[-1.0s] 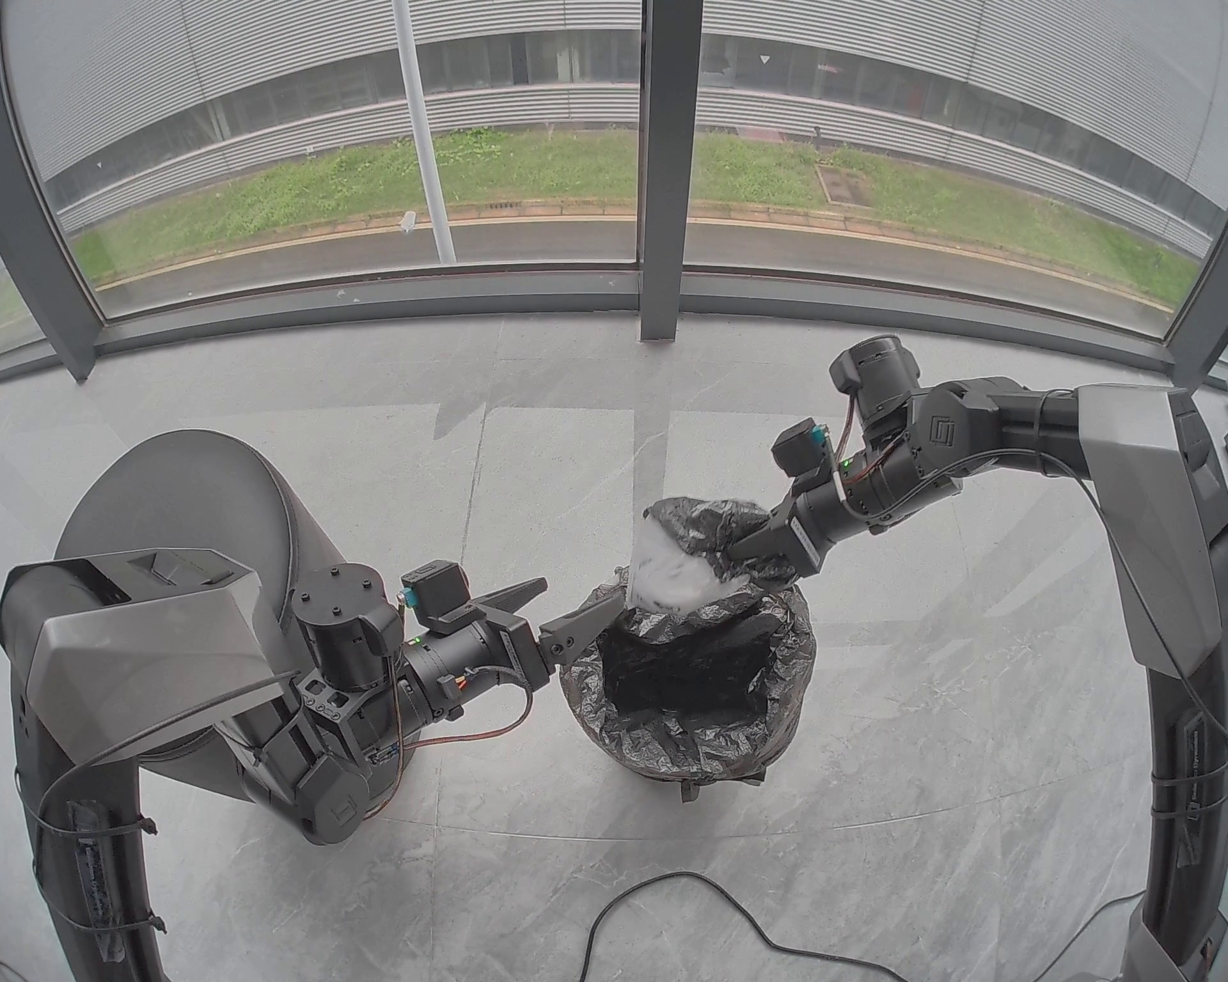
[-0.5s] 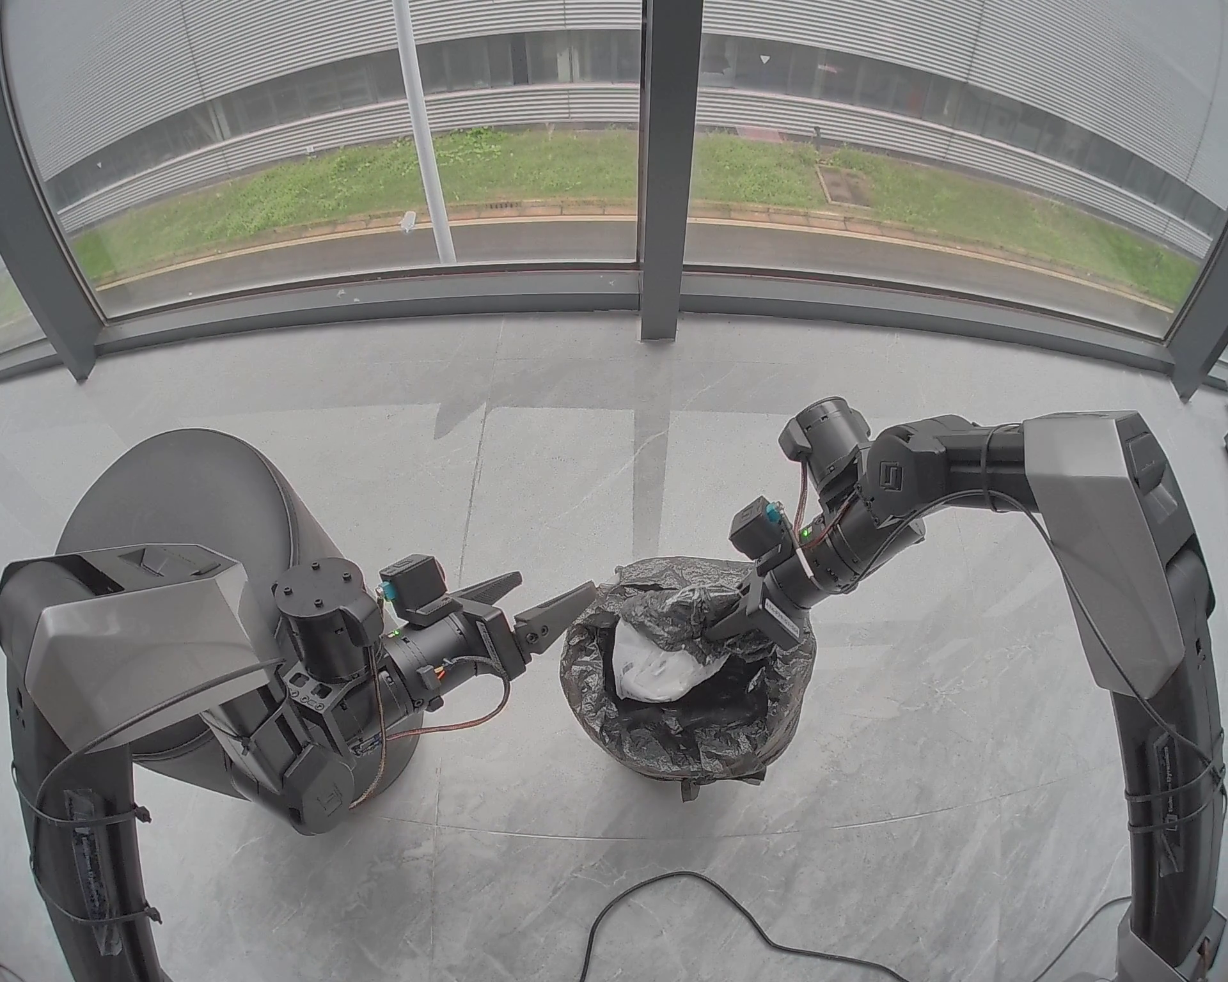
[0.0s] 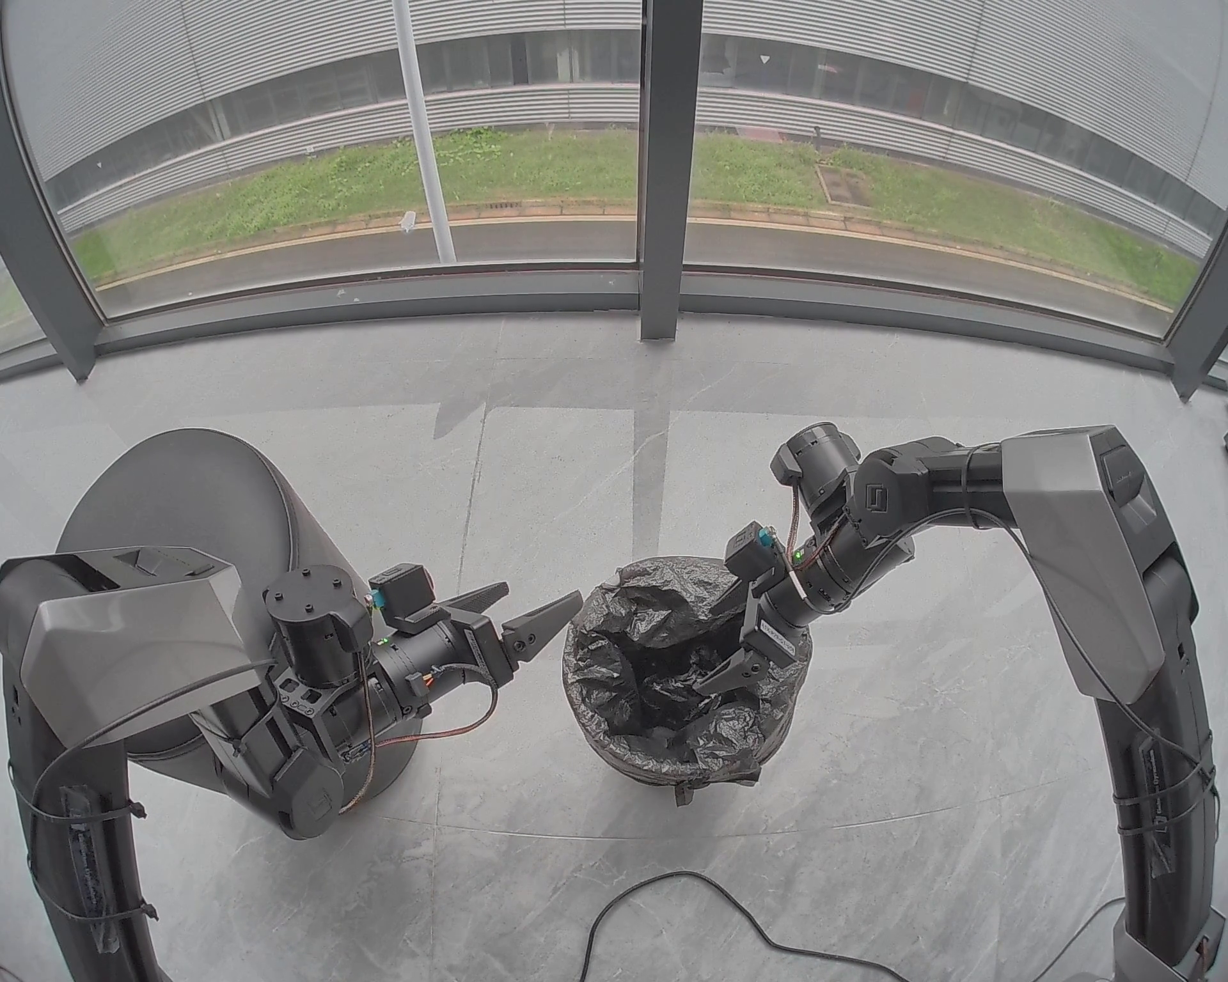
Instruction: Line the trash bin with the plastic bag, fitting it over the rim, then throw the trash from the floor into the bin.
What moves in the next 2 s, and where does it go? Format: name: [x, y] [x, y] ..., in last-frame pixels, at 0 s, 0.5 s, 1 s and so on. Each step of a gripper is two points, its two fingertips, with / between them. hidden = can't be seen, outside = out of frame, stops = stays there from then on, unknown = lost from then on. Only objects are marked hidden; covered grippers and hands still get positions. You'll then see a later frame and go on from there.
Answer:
robot's left gripper: [509, 586]/[577, 596] [469, 540]/[544, 559] [289, 553]/[360, 617] [145, 594]/[211, 675] [76, 656]/[144, 738]
robot's right gripper: [700, 680]/[715, 607] [775, 634]/[807, 567] [1072, 662]/[1091, 569] outside outside

